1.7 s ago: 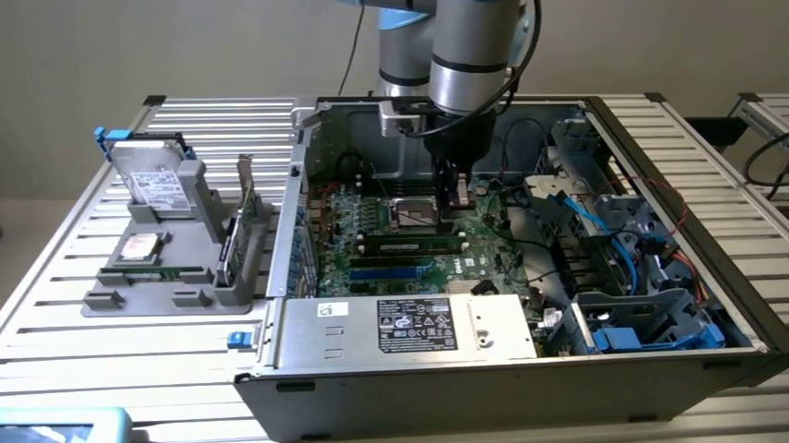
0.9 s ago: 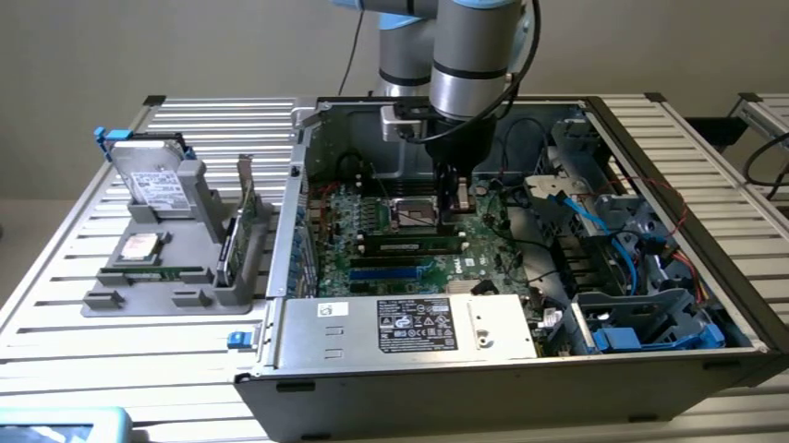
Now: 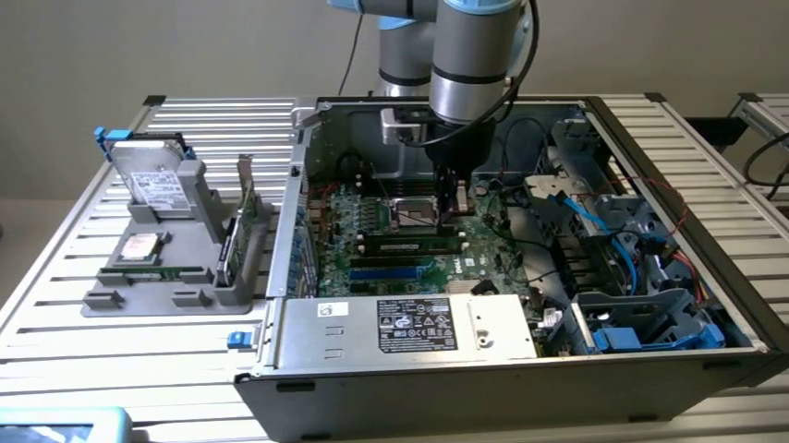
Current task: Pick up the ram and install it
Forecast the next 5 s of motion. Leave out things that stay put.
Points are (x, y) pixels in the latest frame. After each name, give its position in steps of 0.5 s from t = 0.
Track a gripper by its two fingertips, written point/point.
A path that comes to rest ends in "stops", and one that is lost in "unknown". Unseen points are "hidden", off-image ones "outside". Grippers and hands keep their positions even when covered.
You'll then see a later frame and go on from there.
gripper: (444, 235)/(444, 235) (444, 235)/(444, 235) (444, 236)/(444, 236) (443, 236)/(443, 237) (443, 237)/(443, 237) (443, 237)/(443, 238) (442, 238)/(443, 238) (443, 238)/(443, 239) (443, 237)/(443, 238) (437, 233)/(437, 234) (424, 234)/(424, 234)

